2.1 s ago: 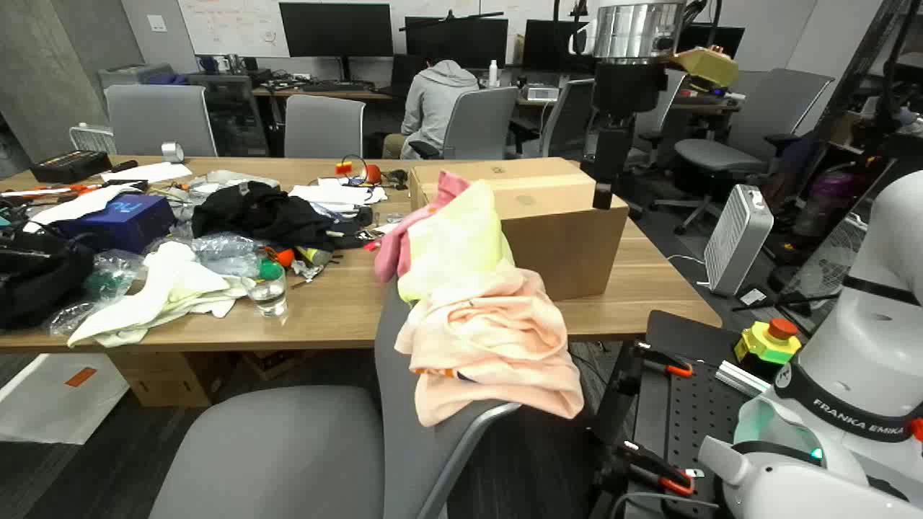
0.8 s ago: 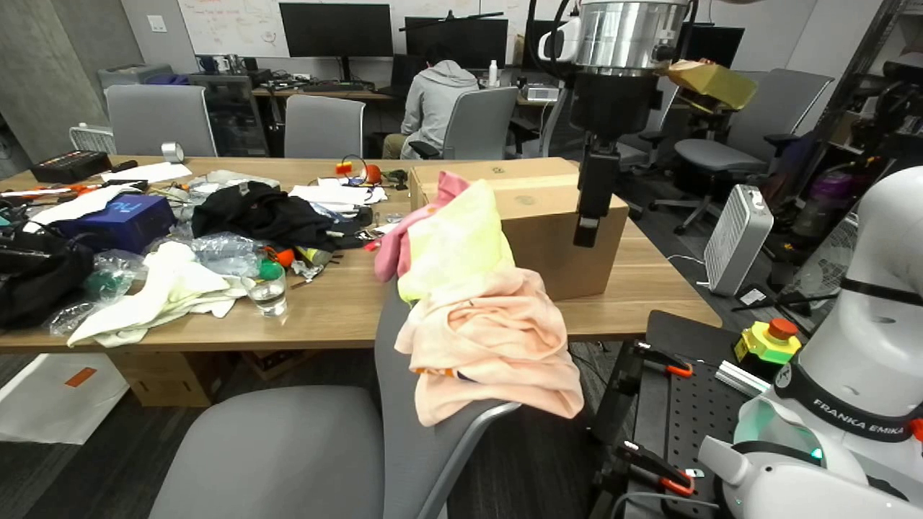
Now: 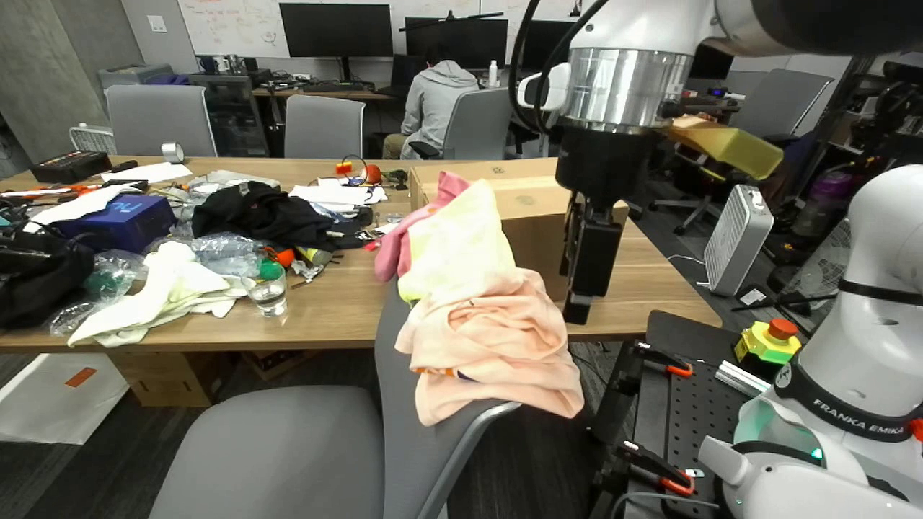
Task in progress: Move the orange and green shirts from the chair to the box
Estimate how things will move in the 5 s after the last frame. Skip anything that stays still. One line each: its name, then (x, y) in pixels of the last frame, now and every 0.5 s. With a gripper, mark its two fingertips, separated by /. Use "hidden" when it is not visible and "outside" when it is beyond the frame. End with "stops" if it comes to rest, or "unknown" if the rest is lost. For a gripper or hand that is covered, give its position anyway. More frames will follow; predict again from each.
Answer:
light orange shirt: (487, 343) (487, 343) (487, 343) (484, 346) (480, 350) (465, 283) (431, 194) (405, 131) (412, 105) (456, 82) (499, 60)
yellow-green cloth: (456, 245) (456, 245) (456, 245) (458, 246) (460, 248) (458, 249) (456, 249) (454, 246) (448, 240) (438, 234) (427, 227)
gripper: (567, 274)/(573, 318) (546, 297)/(552, 351) (529, 313)/(535, 371) (520, 320)/(528, 384) (515, 334)/(518, 365) (492, 279)/(492, 286) (447, 142)/(445, 146) (429, 62)/(425, 63) (413, 52)/(406, 52) (443, 4)/(436, 3) (504, 1)/(498, 0)

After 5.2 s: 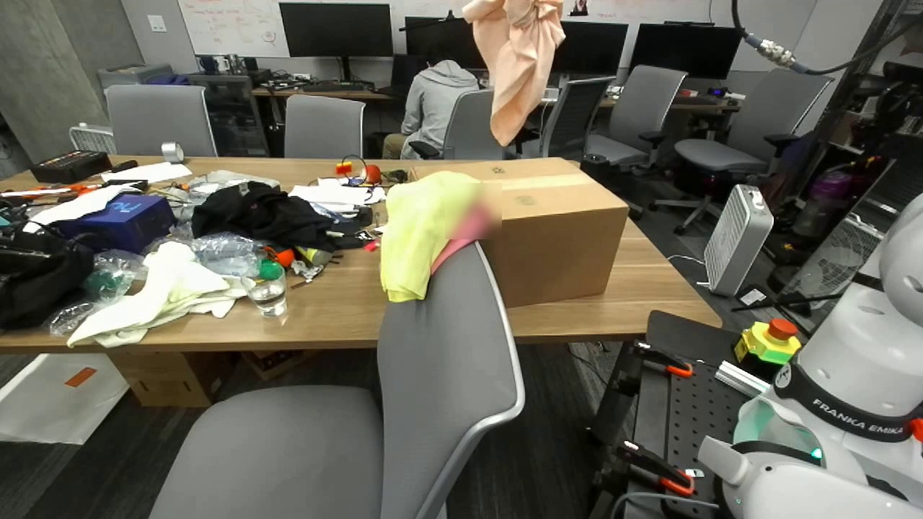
light orange shirt: (516, 50) (525, 124) (532, 179) stops
gripper: outside (557, 13)/(542, 15) (568, 30)/(530, 44) (532, 54)/(494, 77) (500, 91)/(470, 113) (497, 152)/(480, 180) (496, 180)/(484, 212) (471, 184)/(458, 217) (460, 179)/(447, 215) stops

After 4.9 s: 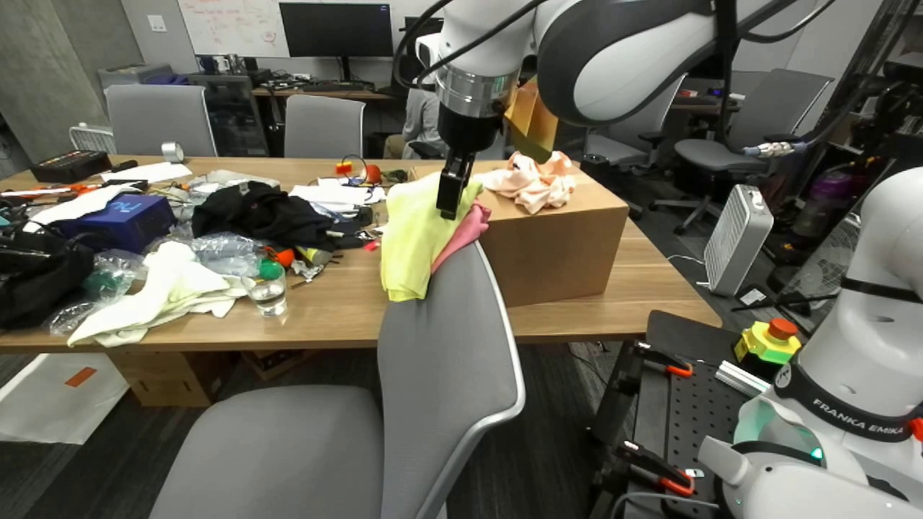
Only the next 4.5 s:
yellow-green cloth: (423, 225) (420, 227) (416, 229) (408, 202) (398, 165) (399, 135) (408, 110) (433, 108) (477, 132) (520, 156)
gripper: (463, 174)/(449, 215) (458, 187)/(449, 211) (450, 196)/(449, 199) (443, 176)/(441, 180) (420, 127)/(417, 130) (394, 27)/(390, 29) outside (439, 63)/(436, 65) (527, 20)/(521, 22) (539, 31)/(511, 41)

